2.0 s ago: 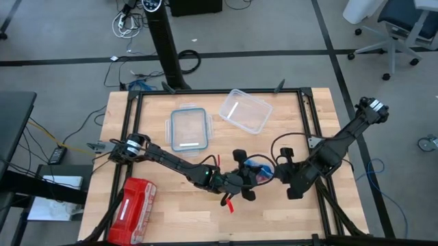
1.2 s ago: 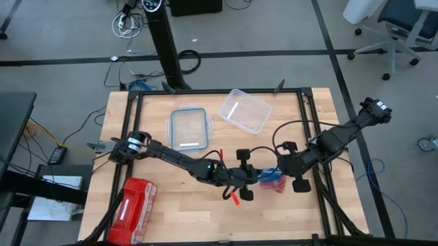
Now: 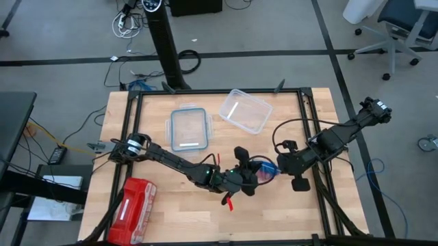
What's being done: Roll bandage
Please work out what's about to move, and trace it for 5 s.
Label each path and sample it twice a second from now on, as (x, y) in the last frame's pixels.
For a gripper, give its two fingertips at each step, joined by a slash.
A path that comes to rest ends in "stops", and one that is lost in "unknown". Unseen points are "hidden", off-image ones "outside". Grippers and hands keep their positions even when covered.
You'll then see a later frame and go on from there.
clear zip bag with blue and pink bandage rolls: (268, 172) (284, 182) (279, 177) (276, 175) (274, 174) (271, 170) (268, 170) stops
robot's right gripper: (284, 175)/(284, 175) (285, 175)/(285, 175) (285, 174)/(285, 174) (284, 174)/(284, 174) (284, 174)/(284, 174) (284, 174)/(283, 173) (293, 172)/(293, 168) (285, 180)/(286, 175) (282, 185)/(282, 181) (278, 181)/(279, 178) (281, 178)/(281, 178)

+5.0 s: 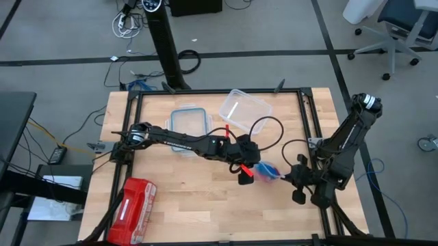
clear zip bag with blue and pink bandage rolls: (267, 172) (272, 173) (275, 170) (273, 175) (271, 180) (267, 177) (263, 171) (258, 165) (256, 164) (253, 165) (250, 167)
robot's left gripper: (258, 162)/(258, 162) (260, 163)/(260, 163) (258, 160)/(258, 160) (261, 173)/(261, 173) (256, 176)/(256, 176) (263, 162)/(263, 170) (270, 156)/(272, 165) (264, 153)/(265, 162) (262, 155)/(263, 158) (260, 156)/(260, 157) (259, 161)/(259, 162)
robot's right gripper: (281, 178)/(281, 178) (291, 178)/(291, 178) (291, 167)/(291, 167) (289, 174)/(289, 174) (286, 179)/(286, 179) (286, 178)/(286, 178) (271, 169)/(271, 169) (262, 160)/(262, 160) (262, 160)/(262, 160) (266, 164)/(266, 164) (265, 164)/(265, 161)

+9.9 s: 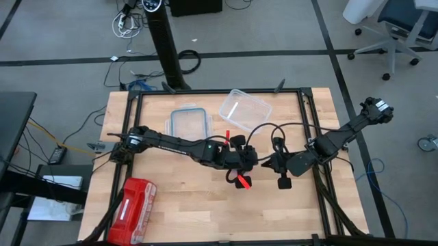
clear zip bag with blue and pink bandage rolls: (242, 170) (242, 171) (243, 172) (243, 173) (247, 172) (250, 172) (254, 172) (258, 173) (259, 174) (257, 173) (255, 171)
robot's left gripper: (252, 161)/(253, 162) (257, 163)/(257, 164) (259, 165)/(259, 166) (261, 165)/(261, 166) (260, 164)/(260, 165) (262, 164)/(263, 165) stops

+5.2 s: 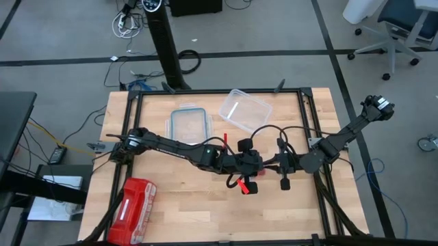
clear zip bag with blue and pink bandage rolls: (256, 169) (266, 173) (267, 174) (267, 175) (267, 176) (266, 177) (265, 177) (261, 181) (252, 189) (244, 194) (240, 192)
robot's left gripper: (264, 165)/(264, 166) (260, 166)/(261, 167) (256, 167)/(257, 168) (253, 171)/(253, 172) (250, 177)/(250, 177) (248, 179)/(248, 180) (243, 180)/(243, 181) (238, 180)/(238, 180) (238, 175)/(238, 178) (226, 192)/(226, 197) (219, 198)/(219, 202)
robot's right gripper: (260, 166)/(260, 165) (261, 168)/(261, 168) (262, 169)/(262, 169) (263, 171)/(263, 171) (263, 172)/(263, 172) (263, 173)/(263, 173) (263, 173)/(263, 173) (263, 172)/(263, 171) (265, 173)/(264, 168) (261, 187)/(260, 182) (262, 201)/(260, 197)

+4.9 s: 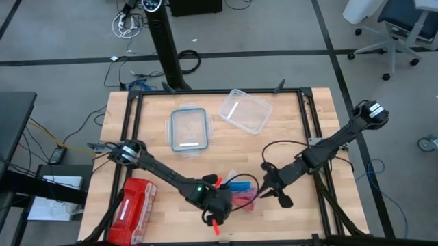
clear zip bag with blue and pink bandage rolls: (240, 193) (237, 189) (245, 173) (246, 170) (246, 169) (246, 169) (246, 168) (248, 168) (254, 172) (259, 174) (263, 175)
robot's left gripper: (219, 198)/(220, 202) (220, 195)/(221, 198) (236, 190)/(237, 194) (237, 181)/(238, 185) (236, 183)/(236, 187) (241, 184)/(240, 191) (239, 181)/(239, 186) (243, 179)/(243, 179) (253, 176)/(253, 176) (255, 171)/(255, 171) (255, 169)/(255, 169)
robot's right gripper: (261, 198)/(259, 194) (257, 196)/(255, 192) (263, 167)/(263, 163) (262, 185)/(261, 181) (260, 182)/(259, 179) (259, 182)/(259, 178) (259, 182)/(259, 178) (258, 183)/(257, 180) (257, 184)/(256, 179) (258, 179)/(258, 170) (257, 170)/(257, 170)

